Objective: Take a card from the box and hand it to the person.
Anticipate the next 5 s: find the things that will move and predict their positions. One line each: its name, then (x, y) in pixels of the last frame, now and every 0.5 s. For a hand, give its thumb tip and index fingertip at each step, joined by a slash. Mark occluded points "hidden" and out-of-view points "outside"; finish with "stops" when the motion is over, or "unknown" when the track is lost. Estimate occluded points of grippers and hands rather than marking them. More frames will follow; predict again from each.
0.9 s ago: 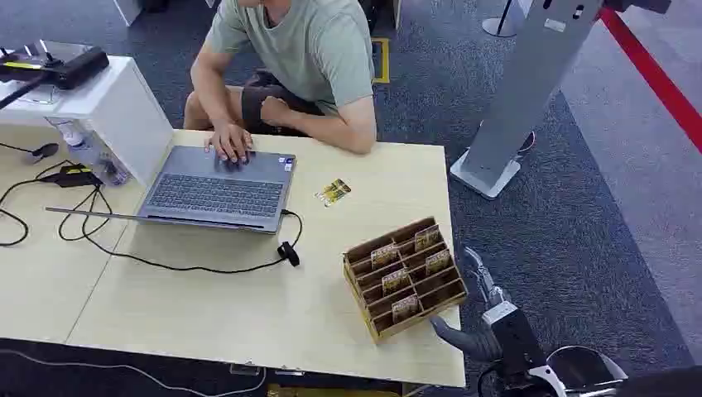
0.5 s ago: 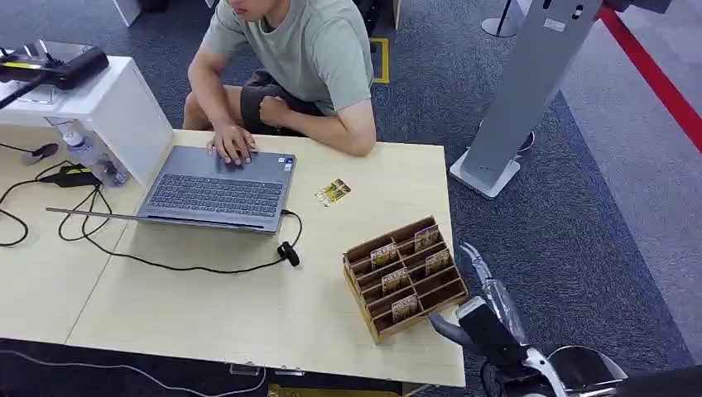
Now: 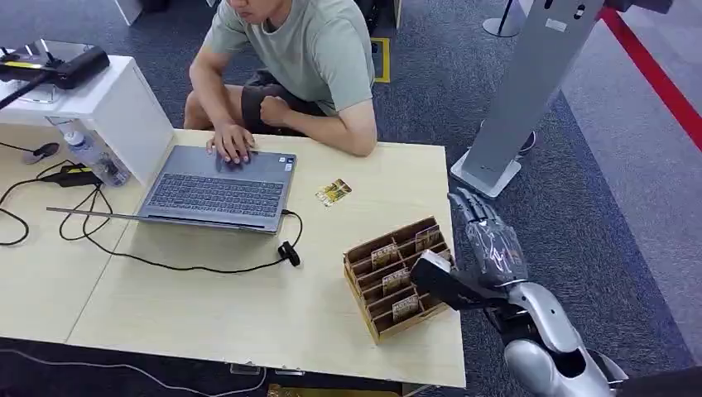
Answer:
five-fingered robot hand: (441, 259)/(449, 195) (439, 245)/(435, 218) (435, 256)/(430, 218) (431, 262)/(420, 233) (431, 268)/(421, 240) (434, 272)/(426, 246) (437, 276)/(430, 250) (438, 278)/(432, 251) (442, 280)/(436, 258) (446, 282)/(441, 266) (447, 278)/(443, 268)

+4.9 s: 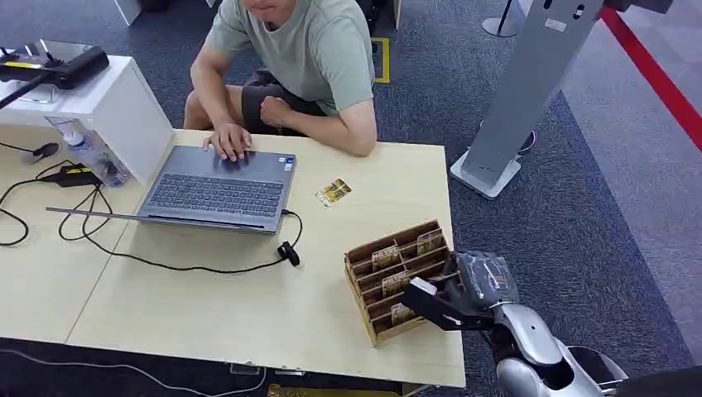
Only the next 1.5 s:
yellow printed card: (442, 276) (437, 251) (431, 225) (427, 204)
five-fingered robot hand: (449, 283)/(444, 273) (443, 256)/(439, 247) (437, 229)/(434, 221) (432, 207)/(430, 200)
human hand on the right: (263, 101)/(268, 111) (301, 114)/(307, 128) (338, 128)/(346, 146) (369, 138)/(377, 160)

